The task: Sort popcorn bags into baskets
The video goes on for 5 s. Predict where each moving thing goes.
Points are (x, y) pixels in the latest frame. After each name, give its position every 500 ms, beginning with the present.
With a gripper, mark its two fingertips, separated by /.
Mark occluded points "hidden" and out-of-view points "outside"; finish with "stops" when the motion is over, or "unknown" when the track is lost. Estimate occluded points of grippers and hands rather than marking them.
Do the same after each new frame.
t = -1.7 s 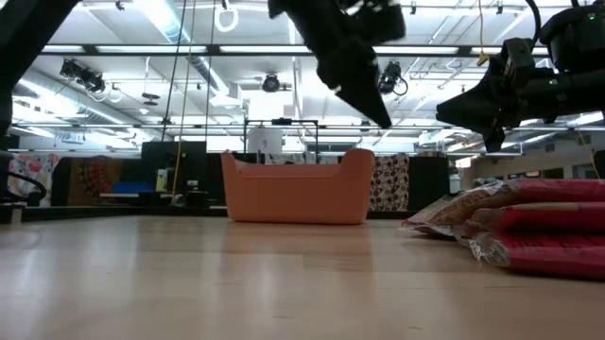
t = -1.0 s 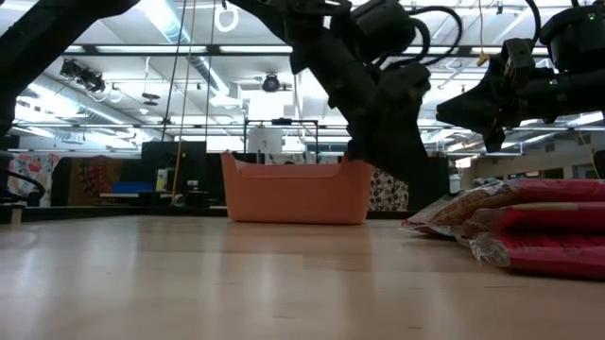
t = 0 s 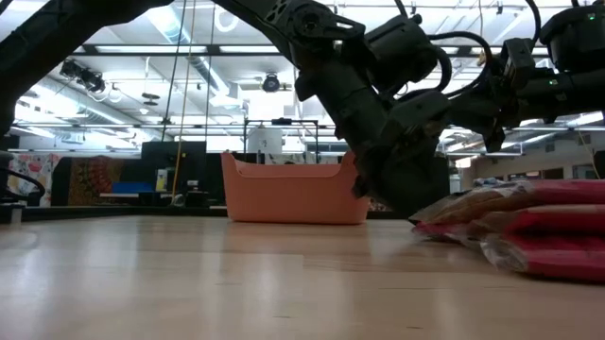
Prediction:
red popcorn bag: (477, 216) (474, 215) (470, 215) (470, 214) (471, 214) (472, 214) (482, 218) (430, 188) (388, 154) (345, 120) (309, 100)
red popcorn bag: (527, 205) (528, 205) (529, 205) (529, 205) (529, 205) (529, 205) (531, 205) (526, 212) (524, 214) stops
robot's left gripper: (436, 227)/(447, 220) (418, 205)/(419, 205) (392, 198)/(394, 194) (405, 222)/(416, 207) (419, 224)/(432, 209) (428, 235)/(443, 221) (430, 228)/(431, 227) (385, 159)/(385, 159) (327, 109)/(327, 109) (312, 64)/(312, 64) (287, 52)/(287, 52)

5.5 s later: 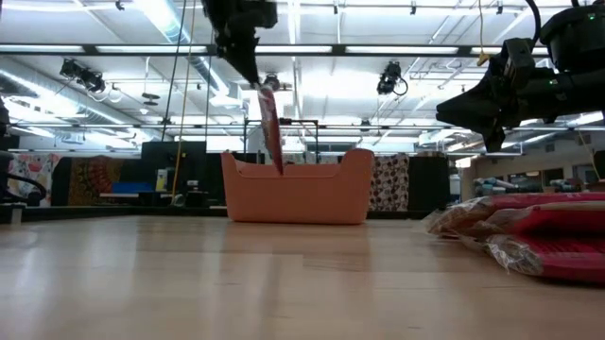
red popcorn bag: (271, 129) (255, 162) (270, 177) hidden hidden hidden hidden hidden hidden hidden hidden
red popcorn bag: (488, 226) (488, 226) (488, 226) (488, 226) (488, 226) (488, 226) (488, 226) (427, 227) (296, 226) (269, 226) (269, 226)
robot's left gripper: (259, 85)/(259, 85) (251, 123)/(251, 123) (291, 140)/(291, 140) (321, 137)/(324, 137) (363, 133)/(364, 131) (410, 168)/(415, 171) (475, 196)/(487, 201) (404, 229)/(410, 236) (253, 203)/(247, 206) (243, 176)/(229, 182) (241, 212)/(222, 224)

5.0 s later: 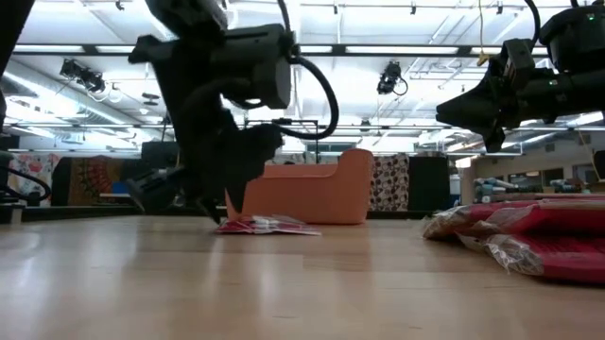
red popcorn bag: (269, 226) (275, 222) (281, 184) (287, 131) (288, 128) (307, 115) (308, 126) (302, 147) (292, 182) stops
robot's left gripper: (241, 212)/(222, 224) (229, 234)/(227, 235) (233, 169)/(233, 169) (257, 119)/(257, 119) (266, 113)/(266, 113) (291, 99)/(291, 99) (294, 109)/(294, 109) (279, 134)/(279, 134) (258, 153)/(261, 151) (272, 160)/(275, 161) (274, 180)/(288, 176)

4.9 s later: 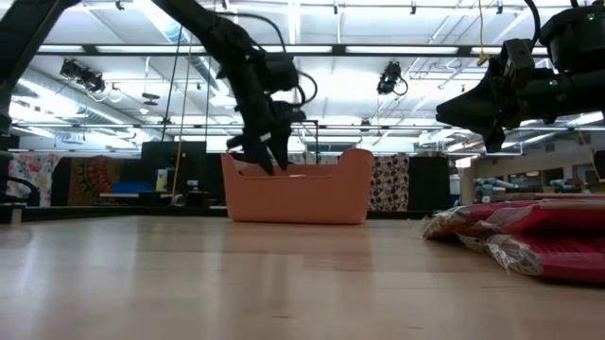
red popcorn bag: (292, 184) (298, 184) (304, 183) stops
orange plastic basket: (298, 190) (303, 190) (309, 190) stops
robot's left gripper: (275, 172)/(288, 168) (285, 189)/(294, 189) (310, 181)/(302, 187) (318, 151)/(308, 159) (278, 118)/(276, 117) (258, 94)/(252, 95) (234, 49)/(226, 44) (202, 25)/(191, 10) (203, 31)/(193, 17) (216, 45)/(212, 34) (216, 50)/(212, 40)
robot's right gripper: (436, 110)/(435, 118) (436, 110)/(435, 118) (436, 110)/(435, 118) (436, 110)/(435, 118) (436, 110)/(435, 118) (435, 106)/(435, 114) (431, 57)/(428, 69) (407, 74)/(406, 84) (488, 125)/(480, 130) (581, 180)/(554, 178) (595, 201)/(553, 188)

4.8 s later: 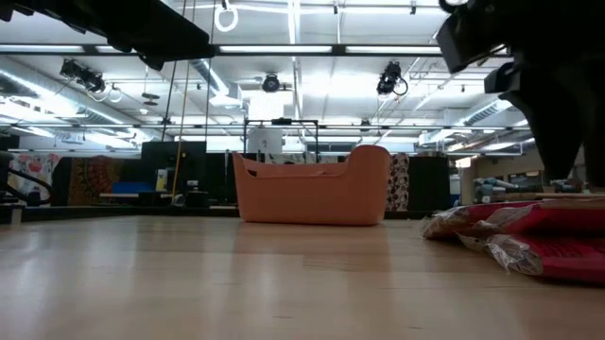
red popcorn bag: (520, 221) (520, 221) (520, 220) (496, 178) (423, 113) (355, 97) (326, 120) (308, 147) (306, 178) stops
robot's right gripper: outside/(564, 180) (585, 214)/(550, 200) (566, 218)/(563, 217) (525, 139)/(525, 139) (424, 70)/(424, 70) (336, 46)/(336, 46) (312, 83)/(312, 84) (321, 125)/(321, 125) (337, 144)/(339, 148) (339, 96)/(338, 103) (517, 75)/(503, 91)

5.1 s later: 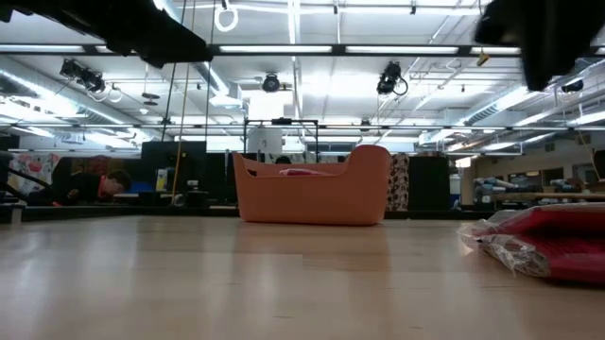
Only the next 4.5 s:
red popcorn bag: (590, 244) (590, 244) (593, 241) (596, 239) (574, 227) (514, 201) (454, 175) (420, 189) (404, 230) (405, 231)
robot's left gripper: (214, 56)/(208, 48) (229, 37)/(226, 31) (236, 49)/(236, 45) (238, 44)/(235, 38) (234, 54)/(232, 46) (224, 73)/(218, 62) (220, 75)/(212, 62) (224, 67)/(217, 57) stops
robot's right gripper: (547, 72)/(530, 89) outside outside outside outside (595, 146)/(592, 145) (499, 144)/(498, 143) (369, 176)/(368, 175) (366, 183)/(354, 175) (324, 206)/(317, 184)

